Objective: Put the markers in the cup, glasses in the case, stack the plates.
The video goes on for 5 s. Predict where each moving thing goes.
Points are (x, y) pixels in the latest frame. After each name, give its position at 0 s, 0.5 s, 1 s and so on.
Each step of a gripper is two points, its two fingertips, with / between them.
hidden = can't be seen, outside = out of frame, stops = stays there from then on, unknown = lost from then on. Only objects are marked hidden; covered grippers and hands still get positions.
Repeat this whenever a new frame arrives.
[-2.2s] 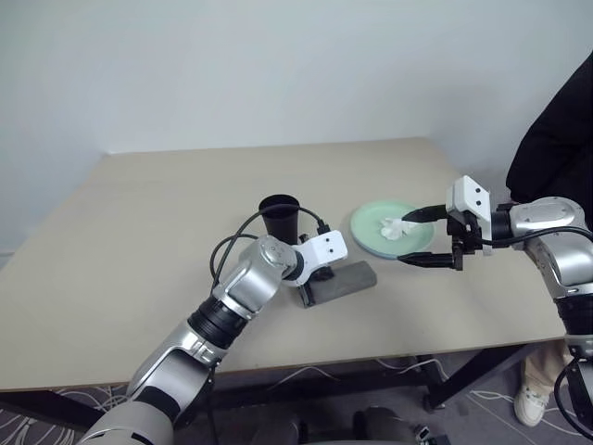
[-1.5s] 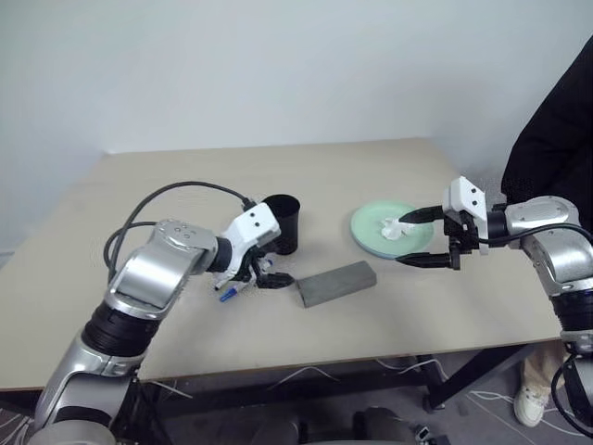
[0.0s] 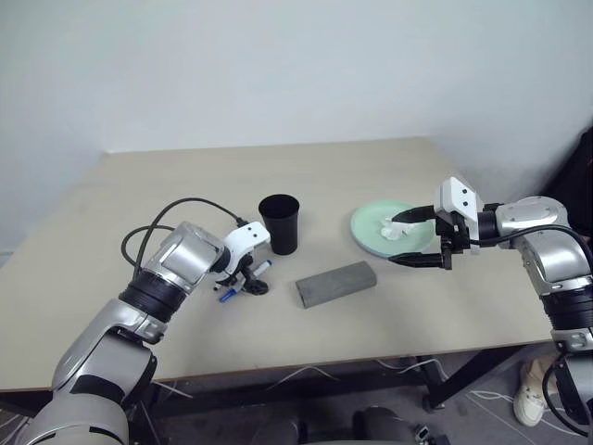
white marker with blue cap: (246, 281) (246, 281) (248, 286) (253, 285) (277, 267) (289, 192) (284, 162) (283, 172) (284, 182) (282, 204) (280, 222)
left gripper: (240, 270)/(266, 290) (243, 276)/(260, 291) (246, 284)/(252, 288) (251, 283)/(257, 287) (275, 264)/(281, 269) (287, 190)/(294, 195) (282, 161)/(290, 164) (281, 171)/(288, 174) (282, 180)/(290, 183) (274, 180)/(290, 187) (247, 187)/(272, 202)
right gripper: (391, 220)/(387, 259) (391, 219)/(387, 258) (391, 219)/(387, 258) (391, 219)/(388, 258) (392, 219)/(389, 259) (393, 221)/(390, 261) (398, 202)/(391, 240) (406, 173)/(397, 208) (421, 162)/(411, 192) (430, 165)/(419, 192) (428, 165)/(416, 192)

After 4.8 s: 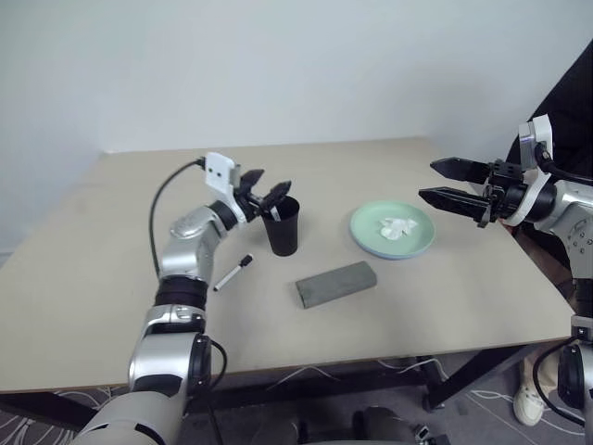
white marker with black cap: (233, 273) (233, 273) (233, 273) (233, 273) (232, 271) (205, 246) (240, 168) (267, 156) hidden hidden hidden
left gripper: (264, 170)/(291, 182) (221, 214)/(244, 232) (229, 246)/(250, 266) (230, 255)/(246, 268) (233, 264)/(240, 269) (208, 237)/(214, 242) (240, 155)/(247, 159) (266, 144)/(272, 147) (270, 155)/(281, 159) (270, 164)/(290, 170) (271, 172)/(298, 182)
right gripper: (430, 165)/(418, 192) (424, 164)/(413, 192) (424, 166)/(411, 194) (423, 168)/(410, 196) stops

